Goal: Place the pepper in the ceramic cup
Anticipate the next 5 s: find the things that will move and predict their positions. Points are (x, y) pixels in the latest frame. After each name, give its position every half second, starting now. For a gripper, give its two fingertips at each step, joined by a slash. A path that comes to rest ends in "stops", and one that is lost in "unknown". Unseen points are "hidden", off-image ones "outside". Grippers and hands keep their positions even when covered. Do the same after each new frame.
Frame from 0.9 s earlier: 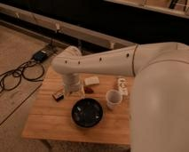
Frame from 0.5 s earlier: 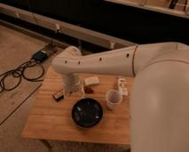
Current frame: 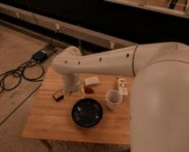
dark red pepper: (86, 90) (86, 90) (86, 90) (86, 90) (86, 90) (86, 90) (86, 90) (86, 90) hidden hidden (89, 81)
robot's right gripper: (66, 99)/(85, 97) (66, 99)/(85, 97) (66, 99)/(85, 97) (71, 99)/(88, 95) (77, 96)/(92, 90) (80, 95)/(93, 88) (82, 94)/(93, 88) (81, 94)/(92, 87) (82, 93)/(89, 88) (85, 88)/(86, 88) (88, 80)/(89, 80)

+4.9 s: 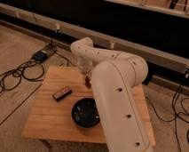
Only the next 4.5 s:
dark red pepper: (88, 82) (94, 78) (102, 81) (110, 89) (113, 93) (115, 94) (115, 94) (114, 95) (114, 97) (113, 98)
robot's right gripper: (87, 82)/(88, 81) (93, 75)/(94, 75) (103, 78)/(104, 78) (111, 86)/(112, 86) (114, 92)/(115, 92) (116, 92)/(117, 92) (113, 91)/(119, 90) (107, 92)/(123, 90) (105, 93)/(125, 91) (104, 92)/(124, 89)

